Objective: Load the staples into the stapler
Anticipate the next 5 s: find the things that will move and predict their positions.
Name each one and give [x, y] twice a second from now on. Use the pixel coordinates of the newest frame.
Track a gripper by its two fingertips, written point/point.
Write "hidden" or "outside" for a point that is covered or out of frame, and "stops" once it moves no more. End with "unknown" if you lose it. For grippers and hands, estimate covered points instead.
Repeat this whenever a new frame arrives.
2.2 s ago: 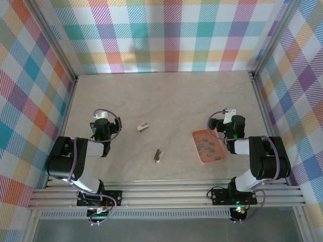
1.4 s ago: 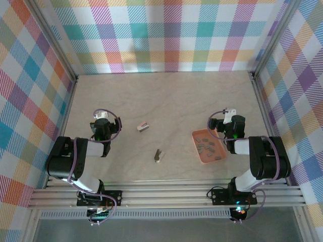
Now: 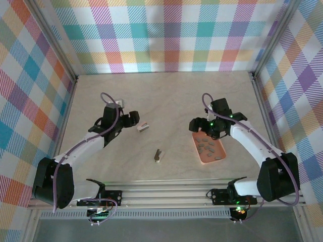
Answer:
orange tray of staples: [209, 145] [209, 145] [197, 125] [191, 113] stops
olive and white stapler: [159, 156] [159, 156] [159, 156] [159, 156] [159, 156] [159, 156] [158, 156] [158, 153] [160, 145] [163, 141] [166, 139]
robot's left gripper: [121, 117]/[135, 115] [121, 123]/[135, 120] [117, 123]/[132, 120] [122, 127]/[135, 125] [146, 142]/[159, 145] [158, 150]/[167, 153] [159, 150]/[165, 152] [157, 146]/[162, 147] [156, 139]/[161, 137] [160, 134]/[164, 132] [163, 133]/[166, 129]
robot's right gripper: [191, 128]/[205, 133] [185, 129]/[197, 135] [176, 106]/[187, 110] [170, 94]/[181, 97] [182, 104]/[194, 106] [186, 119]/[198, 121] [186, 120]/[197, 122] [184, 129]/[194, 130] [173, 145]/[181, 144] [165, 143]/[172, 141] [165, 140]/[170, 139]

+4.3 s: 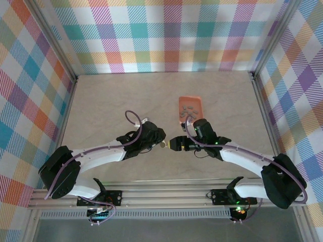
olive and white stapler: [161, 142] [164, 140] [167, 138] [174, 134] [173, 136] [172, 139] [171, 141] [171, 141] [170, 141] stops
robot's left gripper: [158, 136]/[163, 133] [161, 133]/[165, 130] [165, 133]/[168, 129] [155, 125]/[165, 124] [159, 132]/[165, 144] [166, 136]/[169, 148] [170, 138]/[171, 147] [168, 140]/[169, 148] [167, 142]/[167, 146] [165, 143]/[166, 147] [165, 144]/[166, 148]
robot's right gripper: [169, 144]/[176, 143] [164, 141]/[170, 140] [167, 140]/[170, 139] [175, 138]/[177, 135] [176, 138]/[176, 134] [174, 145]/[173, 141] [173, 145]/[172, 141] [173, 146]/[172, 141] [173, 146]/[172, 136] [168, 147]/[168, 137] [167, 145]/[167, 142]

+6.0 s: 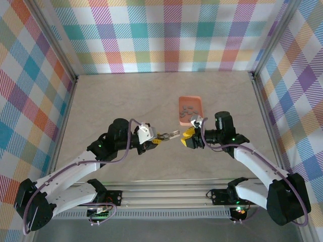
robot's left gripper: [159, 135]/[160, 140] [155, 132]/[157, 136] [157, 131]/[159, 135] [158, 132]/[160, 136] [159, 132]/[161, 136] [158, 130]/[162, 139] [159, 127]/[166, 138] [160, 131]/[168, 140] [163, 133]/[170, 140] [167, 134]/[171, 138] [163, 130]/[166, 132]
robot's right gripper: [181, 140]/[183, 135] [177, 134]/[183, 134] [177, 128]/[183, 132] [174, 124]/[179, 128] [174, 124]/[177, 126] [176, 125]/[177, 126] [178, 126]/[181, 126] [171, 129]/[174, 129] [168, 129]/[171, 129] [167, 129]/[170, 129] [175, 125]/[184, 125]

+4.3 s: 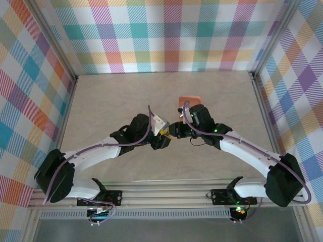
olive and white stapler: [168, 135] [167, 133] hidden hidden hidden [174, 134] stops
robot's left gripper: [165, 134]/[170, 139] [166, 133]/[169, 136] [164, 135]/[168, 136] [167, 133]/[172, 133] [171, 132]/[178, 132] [169, 132]/[179, 132] [143, 124]/[156, 125] [134, 127]/[146, 131] [140, 121]/[150, 125] [142, 122]/[148, 126] [143, 121]/[147, 123]
robot's right gripper: [168, 130]/[170, 129] [167, 128]/[174, 127] [181, 130]/[190, 130] [183, 132]/[191, 133] [184, 134]/[193, 135] stops

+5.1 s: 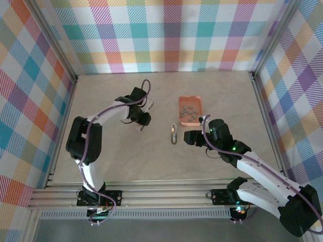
pink and white stapler: [142, 126] [149, 130] [159, 125] [167, 123] [173, 123] [175, 126] [175, 127] [175, 127] [174, 129] [170, 135] [169, 139]
robot's left gripper: [143, 120]/[147, 122] [151, 121]/[154, 123] [161, 114]/[162, 117] [170, 115]/[170, 119] [171, 113]/[173, 121] [159, 114]/[167, 121] [168, 119]/[176, 123] [172, 122]/[178, 124] [172, 122]/[174, 123] [169, 130]/[170, 134] [169, 139]/[169, 143]
robot's right gripper: [184, 134]/[193, 133] [177, 135]/[186, 131] [170, 139]/[174, 127] [166, 131]/[167, 119] [168, 128]/[168, 124] [175, 128]/[178, 123] [174, 129]/[176, 125] [173, 127]/[176, 123] [173, 130]/[180, 121] [176, 142]/[181, 132] [173, 146]/[175, 135]

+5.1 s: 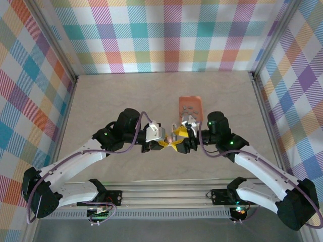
pink and white stapler: [169, 140] [169, 140] [169, 140] [171, 136] [171, 128] [172, 126] [173, 128] [174, 137] [174, 140] stops
robot's left gripper: [168, 140]/[168, 144] [166, 140]/[166, 144] [165, 139]/[165, 143] [166, 135]/[166, 138] [166, 128]/[168, 131] [168, 126]/[170, 129] [168, 125]/[171, 131] [161, 121]/[168, 131] [165, 133]/[172, 139] [170, 137]/[176, 142] [174, 136]/[178, 139]
robot's right gripper: [172, 144]/[175, 133] [166, 141]/[170, 134] [174, 134]/[181, 131] [182, 132]/[189, 133] [180, 123]/[183, 129] [179, 119]/[180, 122] [179, 120]/[179, 121] [182, 127]/[184, 127] [178, 130]/[180, 129] [176, 130]/[178, 130] [175, 130]/[177, 130]

